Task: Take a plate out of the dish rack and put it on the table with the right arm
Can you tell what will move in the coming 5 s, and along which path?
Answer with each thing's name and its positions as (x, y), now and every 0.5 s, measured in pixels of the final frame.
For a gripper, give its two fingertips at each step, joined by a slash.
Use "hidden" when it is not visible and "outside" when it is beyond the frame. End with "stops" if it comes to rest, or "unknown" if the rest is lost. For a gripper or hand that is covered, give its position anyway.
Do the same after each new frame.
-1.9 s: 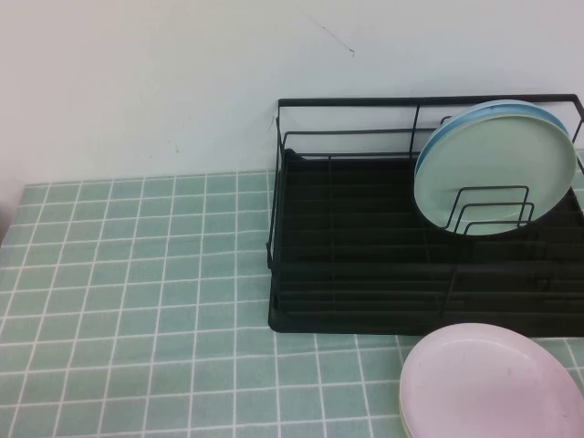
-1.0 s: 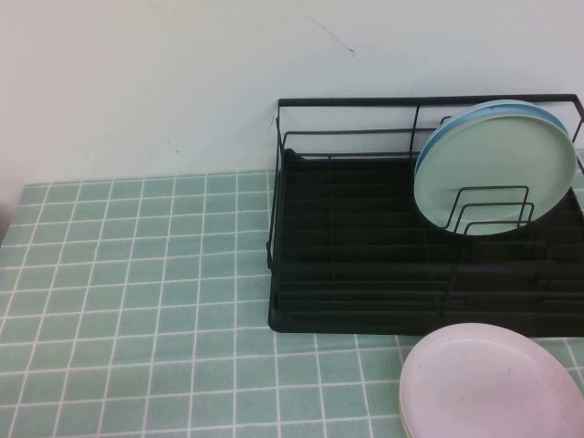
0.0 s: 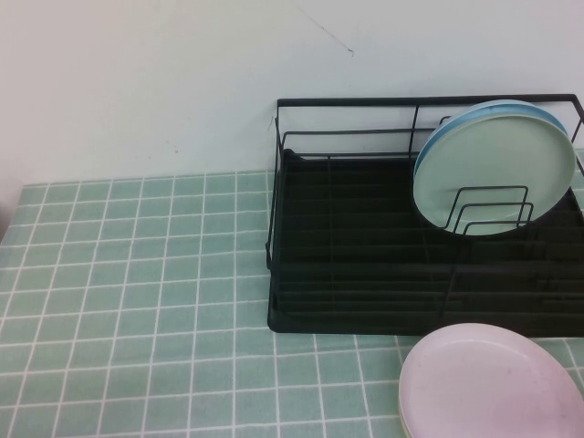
pale green plate: (495, 175) (495, 175) (495, 175) (495, 175) (495, 175) (495, 175) (495, 175) (495, 175) (495, 175) (492, 174) (500, 114)
robot's right gripper: outside outside outside (577, 251)/(577, 251) (545, 198)/(560, 192) (536, 150)/(553, 123) (533, 147)/(549, 119) (532, 145)/(547, 118) (534, 140)/(547, 120) (541, 126)/(543, 123) (573, 57)/(575, 54)

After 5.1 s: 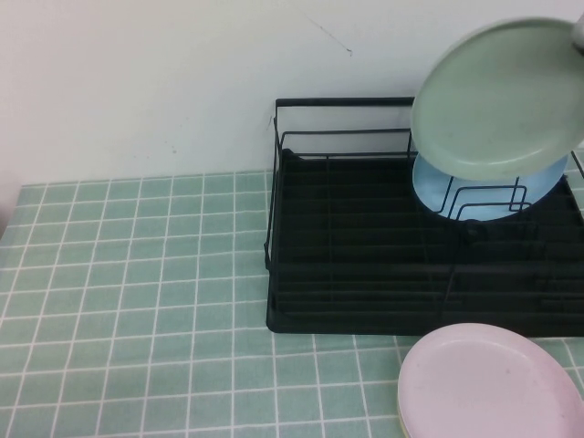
pale green plate: (503, 99) (522, 258) (511, 347) (495, 372) (494, 384) (494, 394) stops
robot's right gripper: outside outside outside (579, 359)/(580, 359) (575, 368)/(577, 368) outside outside outside outside outside outside

